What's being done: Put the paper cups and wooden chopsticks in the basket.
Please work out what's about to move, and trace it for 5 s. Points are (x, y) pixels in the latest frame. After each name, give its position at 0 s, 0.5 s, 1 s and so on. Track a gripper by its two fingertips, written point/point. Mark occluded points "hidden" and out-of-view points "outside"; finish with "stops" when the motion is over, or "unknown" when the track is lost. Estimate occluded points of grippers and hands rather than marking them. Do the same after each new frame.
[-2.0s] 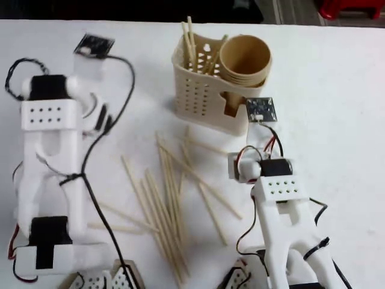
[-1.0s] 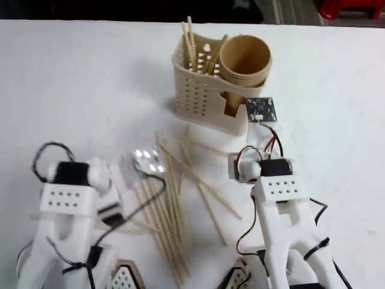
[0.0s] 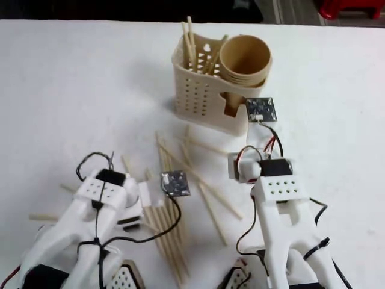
wooden chopstick: (109, 208) (96, 213) (95, 208) (113, 159) (133, 116) (161, 93) (189, 71) (203, 63) (209, 65) stops
left gripper: (113, 206)/(120, 232) (114, 206)/(118, 214) (113, 199)/(117, 206) (129, 147)/(133, 153) (146, 101)/(151, 106) (166, 79)/(174, 85) (186, 56)/(197, 63) (171, 72)/(184, 83) (134, 114)/(147, 131) (119, 181)/(130, 202) (118, 197)/(129, 219)

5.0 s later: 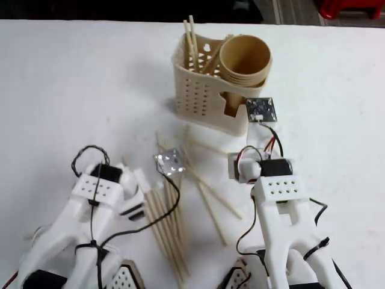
wooden chopstick: (83, 220) (84, 218) (86, 214) (89, 198) hidden hidden hidden (196, 69) (203, 81) (205, 84) (205, 84)
left gripper: (118, 197)/(129, 219) (117, 197)/(125, 212) (117, 194)/(123, 203) (119, 179)/(123, 185) (118, 138)/(123, 143) (136, 78)/(141, 82) (179, 36)/(185, 39) (205, 44)/(214, 49) (157, 47)/(174, 55) (99, 90)/(118, 95) (55, 142)/(75, 141)
right gripper: (237, 169)/(248, 167) (237, 169)/(248, 167) (237, 169)/(248, 168) (237, 169)/(248, 168) (237, 170)/(248, 169) (237, 170)/(248, 169) (237, 170)/(248, 169) (237, 170)/(248, 169) (237, 170)/(248, 169) (225, 173)/(236, 170) (208, 177)/(220, 172)

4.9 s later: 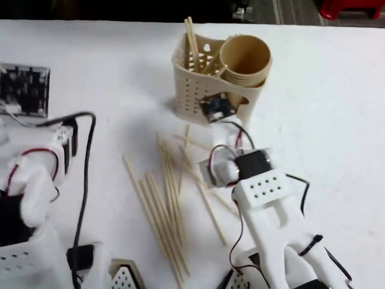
wooden chopstick: (204, 194) (204, 194) (204, 194) (203, 190) (203, 188) (203, 188) (201, 191) (194, 173) (184, 141) (173, 102) (186, 57)
wooden chopstick: (182, 175) (182, 175) (182, 175) (182, 175) (182, 175) (180, 176) (187, 180) (186, 165) (179, 138) (171, 102) (185, 57)
left gripper: (53, 134)/(73, 134) (65, 170)/(83, 168) (71, 182)/(88, 178) stops
right gripper: (213, 176)/(225, 171) (188, 179)/(203, 170) (174, 169)/(192, 160) (172, 164)/(191, 155) (173, 160)/(192, 152) (173, 163)/(192, 156) (176, 163)/(188, 158) (174, 147)/(182, 143) (168, 121)/(176, 117) (161, 87)/(169, 84) (179, 37)/(188, 34)

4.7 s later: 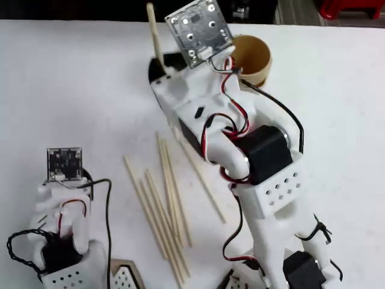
wooden chopstick: (167, 75) (199, 45) (210, 49) (195, 67) (190, 71) (190, 71) (190, 71) (190, 71) (190, 71) hidden hidden
wooden chopstick: (166, 75) (198, 45) (208, 49) (195, 63) (191, 66) (191, 66) (191, 66) (191, 66) (191, 66) hidden hidden
wooden chopstick: (167, 184) (167, 184) (167, 184) (167, 184) (167, 184) (167, 184) (169, 185) (176, 188) (179, 185) (179, 181) (178, 179)
wooden chopstick: (172, 192) (172, 192) (172, 192) (172, 192) (172, 192) (172, 192) (174, 192) (179, 193) (181, 180) (172, 133) (177, 54)
wooden chopstick: (179, 194) (179, 194) (179, 194) (179, 194) (179, 194) (179, 194) (180, 194) (182, 193) (184, 181) (174, 134) (179, 55)
right gripper: (158, 60)/(167, 57) (194, 21)/(202, 19) (205, 20)/(215, 18) (196, 53)/(212, 49) (180, 118)/(197, 111) (166, 166)/(184, 156) (163, 181)/(179, 171) (169, 174)/(179, 169) (171, 162)/(179, 158) (161, 114)/(169, 110) (171, 25)/(182, 23)

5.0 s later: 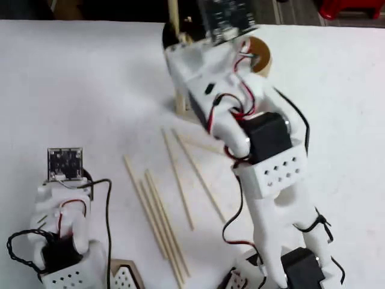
wooden chopstick: (177, 54) (202, 36) (206, 48) (198, 58) (193, 63) stops
wooden chopstick: (179, 55) (203, 37) (208, 49) (209, 58) (209, 64) (209, 64) (209, 64) (209, 64) (209, 64) (209, 64) hidden
wooden chopstick: (168, 222) (168, 222) (168, 222) (168, 222) (168, 222) (168, 222) (168, 222) (184, 208) (183, 185) (173, 121) (187, 51)
wooden chopstick: (165, 228) (165, 228) (165, 228) (165, 228) (165, 228) (165, 228) (165, 228) (180, 211) (182, 187) (172, 123) (186, 53)
left gripper: (72, 184)/(89, 179) (72, 184)/(89, 179) (72, 184)/(89, 179) (72, 184)/(89, 179) (67, 185)/(84, 180) (63, 185)/(79, 181) stops
right gripper: (171, 25)/(182, 23) (199, 7)/(208, 5) (203, 14)/(213, 13) (185, 91)/(198, 85) (164, 167)/(180, 157) (153, 205)/(169, 193) (154, 213)/(170, 201) (165, 193)/(171, 187) (168, 177)/(175, 172) (158, 104)/(167, 100) (175, 24)/(186, 22)

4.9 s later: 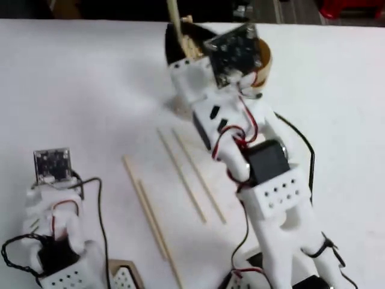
wooden chopstick: (185, 51) (196, 51) (198, 57) (192, 66) stops
wooden chopstick: (183, 53) (194, 53) (197, 58) (190, 68) stops
wooden chopstick: (145, 207) (145, 207) (145, 207) (145, 207) (145, 207) (145, 207) (145, 207) (145, 207) (145, 207) (141, 201) (138, 192)
wooden chopstick: (161, 234) (161, 234) (161, 234) (161, 234) (161, 234) (161, 234) (161, 234) (161, 234) (162, 234) (148, 230) (139, 222)
left gripper: (63, 185)/(79, 181) (63, 185)/(79, 181) (63, 185)/(79, 181) (63, 185)/(80, 181) (60, 179)/(84, 182) (69, 175)/(100, 189) (100, 187)/(128, 199) (124, 191)/(149, 201) (129, 194)/(153, 199) (135, 184)/(149, 188) (138, 174)/(146, 176)
right gripper: (171, 25)/(183, 23) (187, 18)/(197, 17) (195, 17)/(207, 17) (197, 54)/(213, 53) (212, 118)/(227, 115) (229, 139)/(243, 139) stops

